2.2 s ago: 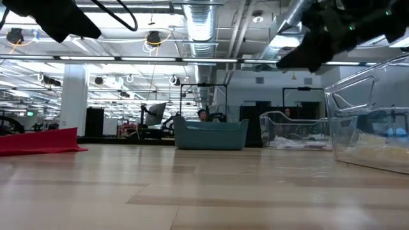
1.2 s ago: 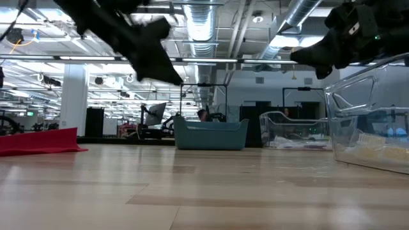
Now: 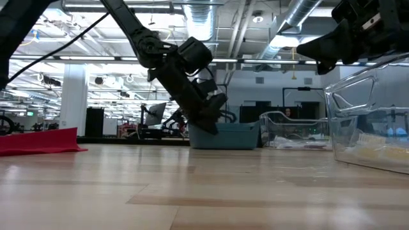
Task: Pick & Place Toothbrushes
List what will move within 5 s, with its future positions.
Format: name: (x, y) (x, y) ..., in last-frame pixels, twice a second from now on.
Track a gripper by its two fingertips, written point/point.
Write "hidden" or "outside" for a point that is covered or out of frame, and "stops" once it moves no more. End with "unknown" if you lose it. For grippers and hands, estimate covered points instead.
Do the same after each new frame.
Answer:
robot's left gripper: (216, 131)/(216, 131) (211, 130)/(211, 130) (221, 102)/(221, 102) (203, 39)/(203, 39) outside outside outside outside (183, 12)/(183, 12) (143, 46)/(143, 46) (115, 47)/(115, 47)
robot's right gripper: (296, 50)/(296, 50) (296, 48)/(296, 48) (296, 49)/(296, 49) (306, 70)/(306, 70) (320, 54)/(320, 54) (317, 61)/(317, 61) stops

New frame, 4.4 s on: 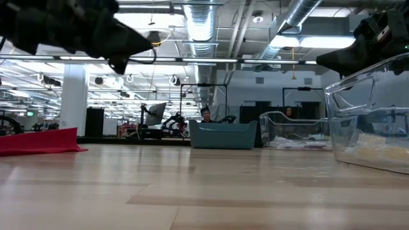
robot's left gripper: (153, 44)/(153, 44) (118, 52)/(118, 52) (108, 28)/(108, 28) (101, 35)/(101, 34) (100, 51)/(100, 51) (103, 65)/(103, 65) (103, 74)/(103, 73) (102, 72)/(102, 72) (103, 71)/(102, 71) stops

